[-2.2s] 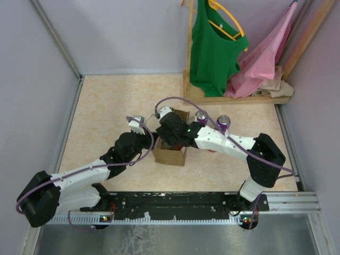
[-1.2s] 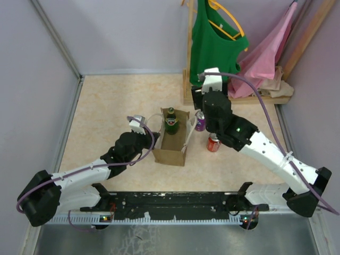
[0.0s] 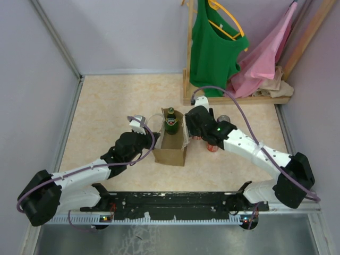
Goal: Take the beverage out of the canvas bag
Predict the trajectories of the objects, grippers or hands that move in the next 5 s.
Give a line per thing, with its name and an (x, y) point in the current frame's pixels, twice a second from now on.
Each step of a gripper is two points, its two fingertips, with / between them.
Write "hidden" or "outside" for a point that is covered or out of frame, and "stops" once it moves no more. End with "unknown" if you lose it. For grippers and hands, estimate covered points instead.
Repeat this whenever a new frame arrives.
red cola can: (197, 131) (198, 138) (200, 134) (202, 134) (207, 134) (201, 139) stops
red cola can: (214, 142) (214, 142) (214, 142) (215, 143) (219, 143) stops
robot's left gripper: (159, 134)/(159, 134) (159, 134)/(160, 134) (160, 134)/(160, 134) (160, 134)/(160, 134) (160, 134)/(160, 134) (160, 134)/(160, 134) (160, 134)/(160, 134) (161, 133)/(161, 133) (153, 132)/(164, 134) (152, 132)/(165, 135) (160, 131)/(160, 131)
robot's right gripper: (192, 128)/(205, 125) (193, 135)/(206, 132) (196, 132)/(209, 130) (198, 131)/(211, 130) (203, 131)/(216, 130) (197, 136)/(209, 135) (193, 135)/(210, 133) (197, 111)/(217, 110) (184, 99)/(194, 97) (172, 107)/(180, 104) (169, 110)/(178, 107)

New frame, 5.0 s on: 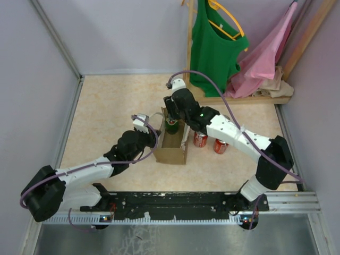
brown canvas bag: (172, 137) (172, 138) (172, 138) (171, 137) (166, 128) (160, 125) (155, 127) stops
green glass bottle: (172, 121) (172, 121) (172, 121) (172, 118) (170, 99) (181, 88) (189, 94) (187, 106) (186, 120) (185, 126) (183, 127)
robot's left gripper: (160, 131)/(160, 131) (160, 130)/(160, 130) (160, 130)/(160, 130) (159, 129)/(159, 129) (153, 124)/(153, 124) (146, 122)/(146, 122) (138, 122)/(148, 123) (132, 122)/(142, 122) (125, 121)/(136, 120) (122, 119)/(140, 118) (116, 119)/(135, 117)
robot's right gripper: (169, 110)/(177, 107) (168, 112)/(177, 109) (169, 112)/(173, 110) (169, 111)/(174, 109) (168, 86)/(173, 84) (182, 75)/(188, 73) (188, 83)/(194, 82) (185, 95)/(191, 94) (184, 108)/(189, 106) (181, 114)/(186, 112) (180, 115)/(185, 113)

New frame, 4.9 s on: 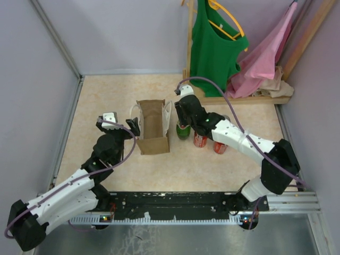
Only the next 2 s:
robot's left gripper: (117, 119)/(135, 117) (114, 122)/(133, 120) (114, 122)/(132, 120) (111, 123)/(130, 120) (107, 123)/(126, 119)
robot's right gripper: (180, 115)/(185, 113) (179, 115)/(183, 113) (174, 114)/(188, 110) (178, 107)/(198, 102) (234, 101)/(254, 109)

